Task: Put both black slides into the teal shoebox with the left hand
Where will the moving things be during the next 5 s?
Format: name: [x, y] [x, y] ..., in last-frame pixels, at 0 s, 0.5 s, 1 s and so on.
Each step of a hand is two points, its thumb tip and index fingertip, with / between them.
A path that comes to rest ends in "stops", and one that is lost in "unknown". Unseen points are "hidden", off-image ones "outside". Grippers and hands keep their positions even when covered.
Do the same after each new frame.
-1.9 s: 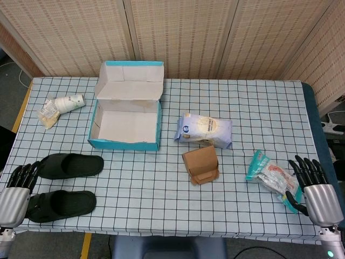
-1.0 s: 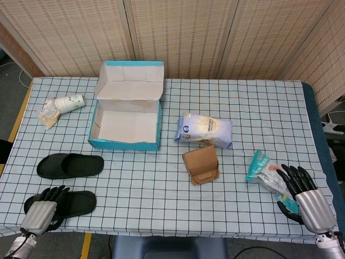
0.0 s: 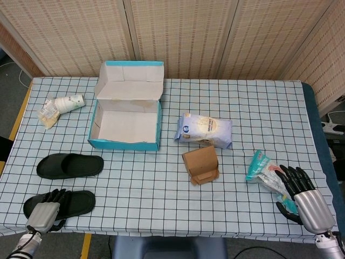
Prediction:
black slide sandal: [59, 206] [58, 204] [51, 201] [56, 182] [85, 142] [109, 107] [120, 114] [127, 117] [126, 121] [124, 123] [123, 122]
left robot hand: [65, 220]/[71, 192] [63, 217]/[66, 191] [57, 214]/[58, 192] [61, 198]/[62, 179] [88, 157]/[90, 140] [112, 119]/[116, 104] [124, 125]/[128, 109] [131, 128]/[136, 111] [131, 132]/[136, 115] [130, 134]/[139, 111] [127, 129]/[141, 101]
right robot hand: [277, 202]/[275, 170] [277, 202]/[275, 170] [277, 203]/[275, 170] [276, 203]/[274, 171] [276, 199]/[274, 168] [280, 194]/[279, 162] [281, 193]/[281, 162] [280, 193]/[280, 162] [279, 194]/[277, 163] [277, 195]/[276, 164] [276, 197]/[274, 165]

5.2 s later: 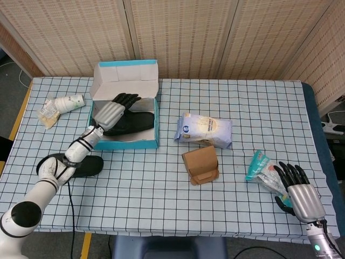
black slide sandal: [70, 166] [70, 166] [70, 166] [70, 165] [69, 164] [64, 164] [58, 163] [56, 158] [56, 151] [69, 139] [105, 125]
left robot hand: [125, 126]/[141, 98] [105, 163]/[115, 133] [74, 177]/[82, 148] [73, 177]/[80, 152] [72, 176]/[78, 152] [67, 176]/[72, 155] [63, 175]/[67, 155] [63, 167]/[67, 149] [64, 155]/[68, 139] [73, 143]/[79, 127] [107, 130]/[114, 113]
right robot hand: [276, 197]/[274, 166] [271, 202]/[267, 171] [270, 204]/[266, 172] [271, 203]/[267, 172] [272, 203]/[268, 172] [271, 203]/[267, 172] [271, 203]/[267, 172] [271, 203]/[267, 172] [270, 203]/[266, 172] [269, 203]/[263, 173] [267, 203]/[261, 173]

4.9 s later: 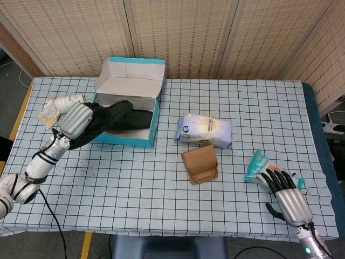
black slide sandal: [98, 124] [128, 126] [135, 125] [124, 122] [121, 124] stops
left robot hand: [101, 130]/[107, 113] [129, 131]/[136, 115] [136, 130]/[143, 114] [125, 131]/[131, 113] [117, 132]/[129, 106] [115, 137]/[126, 113] [101, 145]/[109, 120] [102, 142]/[109, 118] [105, 139]/[111, 116] [107, 138]/[114, 118] [106, 135]/[112, 115]

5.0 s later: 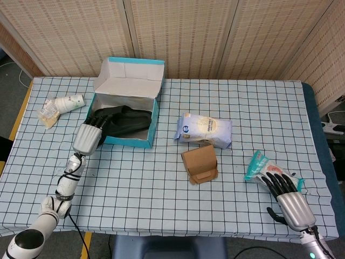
black slide sandal: [119, 125] [123, 120] [126, 124] [119, 124] [116, 130] [115, 131] [115, 132] [115, 133] [115, 133] [116, 136] [115, 139]
left robot hand: [106, 135]/[112, 115] [106, 130]/[111, 108] [109, 130]/[117, 110] [102, 129]/[111, 110] [100, 131]/[109, 114] [99, 131]/[110, 111] [98, 133]/[110, 115] [102, 141]/[115, 124] [108, 147]/[121, 129] [113, 151]/[126, 132] [113, 154]/[126, 135]
right robot hand: [268, 208]/[262, 177] [267, 208]/[261, 178] [266, 209]/[258, 179] [265, 210]/[258, 179] [265, 210]/[257, 179] [265, 210]/[257, 180] stops

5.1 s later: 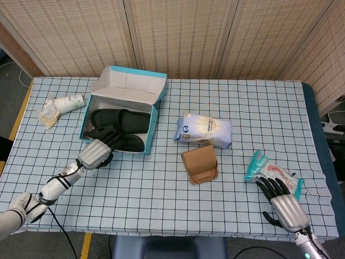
black slide sandal: [120, 120] [120, 121] [120, 121] [119, 120] [117, 120] [115, 118] [109, 115] [109, 115] [111, 116] [116, 117] [116, 117]
black slide sandal: [114, 139] [113, 135] [112, 135] [112, 133] [112, 130] [109, 130] [100, 131] [100, 133] [104, 134] [111, 132] [111, 132]
teal shoebox: [123, 110] [123, 107] [123, 107] [122, 106] [121, 105] [119, 104] [112, 103] [112, 104] [114, 105] [119, 104] [119, 104]
left robot hand: [112, 154]/[125, 136] [108, 144]/[121, 126] [110, 140]/[120, 121] [114, 139]/[120, 126] [113, 138]/[120, 126] [113, 139]/[121, 128] [112, 141]/[118, 131] [115, 143]/[121, 133] [115, 142]/[124, 129] [113, 136]/[129, 115] [103, 136]/[113, 113]

